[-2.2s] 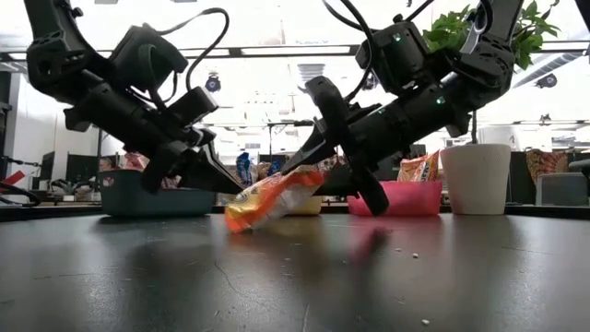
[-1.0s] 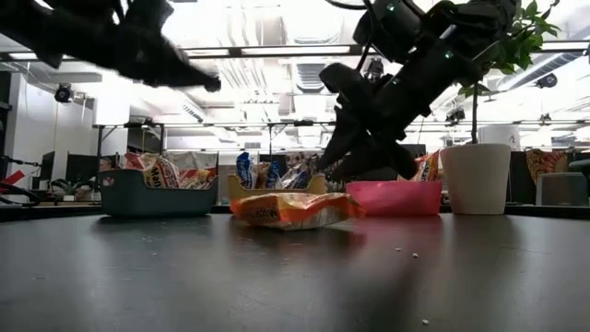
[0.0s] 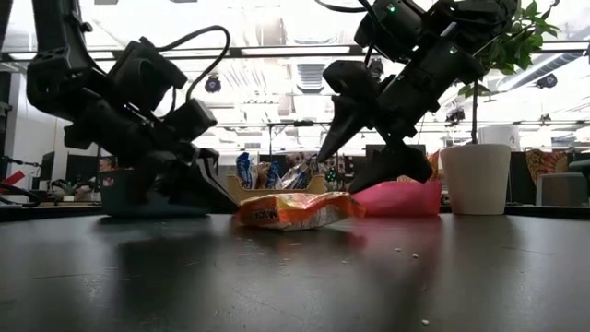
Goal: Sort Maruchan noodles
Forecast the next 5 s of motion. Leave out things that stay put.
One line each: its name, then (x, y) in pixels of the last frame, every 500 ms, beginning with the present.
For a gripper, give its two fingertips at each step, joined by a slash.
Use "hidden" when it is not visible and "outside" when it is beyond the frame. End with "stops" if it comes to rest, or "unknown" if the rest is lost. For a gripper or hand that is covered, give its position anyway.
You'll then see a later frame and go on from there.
orange Maruchan ramen packet: (297, 210) (296, 210) (300, 207) (301, 206) (300, 204) (299, 201) (297, 200) (307, 174) (333, 147) (365, 128) (365, 165)
left gripper: (238, 211)/(241, 208) (247, 185)/(249, 182) (242, 212)/(245, 207) (241, 219)/(244, 214) (240, 219)/(243, 214) (239, 219)/(243, 215) (240, 216)/(244, 212) (240, 163)/(242, 160) (241, 94)/(243, 92) (245, 36)/(246, 32) (240, 50)/(242, 46)
right gripper: (318, 160)/(348, 192) (317, 160)/(348, 194) (318, 163)/(351, 191) (317, 163)/(351, 192) (300, 168)/(334, 199) (282, 173)/(317, 207) (280, 182)/(305, 204) (297, 159)/(316, 174) (326, 134)/(344, 143) (357, 122)/(374, 123) (356, 159)/(374, 159)

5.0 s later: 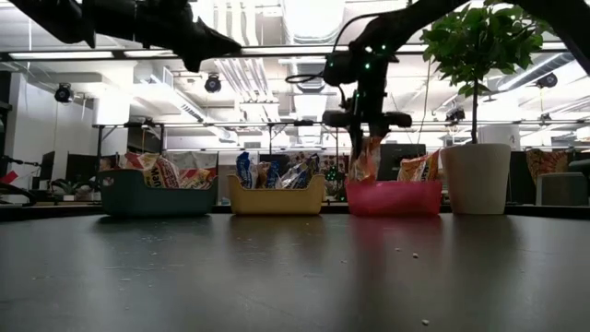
orange Maruchan ramen packet: (365, 165) (364, 177) (361, 177) stops
left gripper: (240, 50)/(242, 46) (239, 53)/(240, 49) (239, 53)/(240, 49) (239, 53)/(240, 49) (239, 53)/(240, 49) (239, 53)/(240, 49) (240, 53)/(241, 50) (234, 77)/(236, 75) (117, 102)/(120, 101) outside outside
right gripper: (356, 159)/(374, 159) (354, 172)/(374, 170) (346, 173)/(372, 169) (345, 168)/(368, 164) (359, 160)/(379, 158) (380, 153)/(397, 152) (401, 146)/(416, 147) (393, 139)/(400, 139) (387, 102)/(391, 104) (390, 78)/(394, 82) (391, 75)/(395, 78)

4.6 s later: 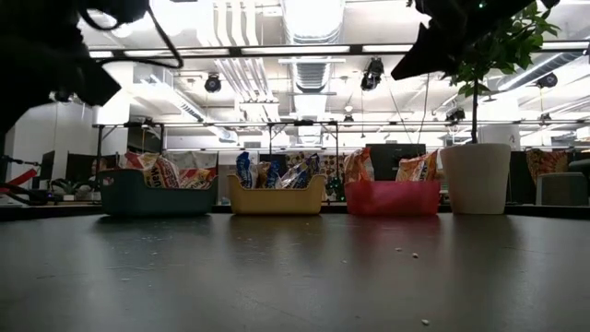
orange Maruchan ramen packet: hidden hidden hidden hidden (113, 208) (113, 208) (140, 208) (208, 209) (221, 209) stops
left gripper: outside outside outside outside (244, 101)/(249, 100) (147, 156)/(152, 155) (103, 189)/(109, 189) (175, 167)/(183, 167) (198, 147)/(205, 145) (188, 166)/(195, 163) (195, 169)/(201, 165)
right gripper: (391, 75)/(395, 78) (391, 75)/(395, 78) (391, 75)/(395, 78) (399, 81)/(403, 85) (409, 89)/(413, 95) (416, 88)/(420, 94) (419, 84)/(423, 91) (415, 80)/(419, 87) (398, 74)/(402, 82) (339, 93)/(344, 101) (272, 145)/(276, 150)

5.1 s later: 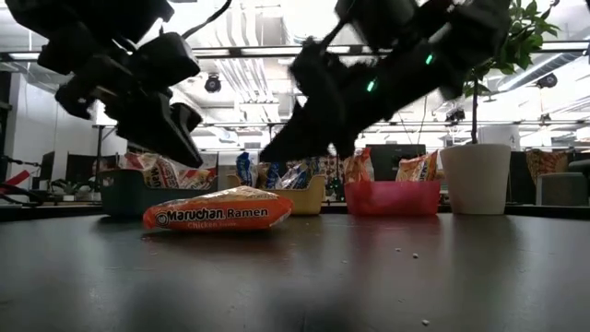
orange Maruchan ramen packet: (221, 209) (221, 209) (224, 210) (223, 208) (223, 206) (222, 202) (230, 197) (274, 125) (345, 102) (375, 124) (378, 156)
left gripper: (197, 168)/(203, 164) (181, 177)/(188, 173) (179, 206)/(187, 203) (175, 218)/(182, 215) (173, 219)/(181, 216) (174, 210)/(181, 207) (177, 164)/(184, 161) (202, 38)/(204, 34) (212, 14)/(213, 10) (213, 18)/(214, 14) (213, 18)/(214, 15)
right gripper: (259, 157)/(263, 161) (291, 168)/(296, 174) (307, 163)/(321, 176) (276, 175)/(308, 206) (239, 171)/(264, 214) (230, 173)/(252, 205) (239, 168)/(257, 188) (280, 100)/(294, 114) (341, 84)/(356, 91) (368, 115)/(384, 118) (372, 148)/(390, 150)

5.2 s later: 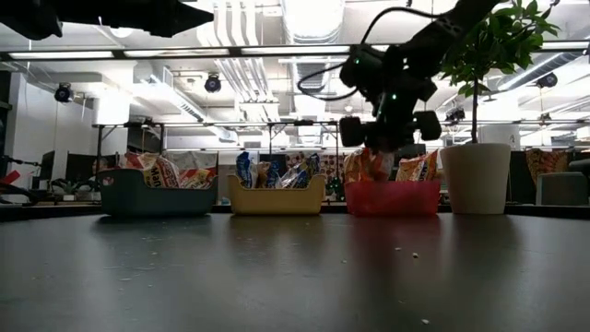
orange Maruchan ramen packet: (377, 170) (390, 173) (401, 177) (400, 179) stops
left gripper: (213, 18)/(214, 15) (213, 18)/(214, 15) (213, 18)/(214, 15) (213, 18)/(214, 15) (213, 18)/(214, 15) (213, 18)/(214, 15) (209, 27)/(210, 24) (186, 63)/(187, 60) (163, 70)/(164, 65) (157, 82)/(158, 76) (157, 85)/(158, 80)
right gripper: (372, 161)/(391, 163) (380, 143)/(402, 143) (386, 132)/(409, 130) (383, 147)/(400, 147) (381, 162)/(392, 163) (382, 152)/(388, 154) (380, 110)/(384, 113) (395, 109)/(398, 113) (422, 99)/(424, 103) (434, 95)/(436, 99) (440, 79)/(441, 84)

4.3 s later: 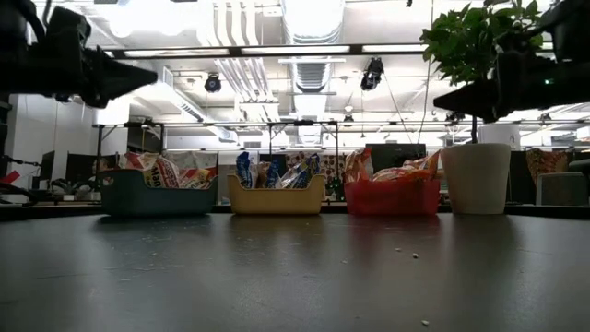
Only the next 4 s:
right gripper: (432, 101)/(434, 105) (438, 85)/(439, 90) (443, 70)/(444, 75) (448, 55)/(449, 60) stops

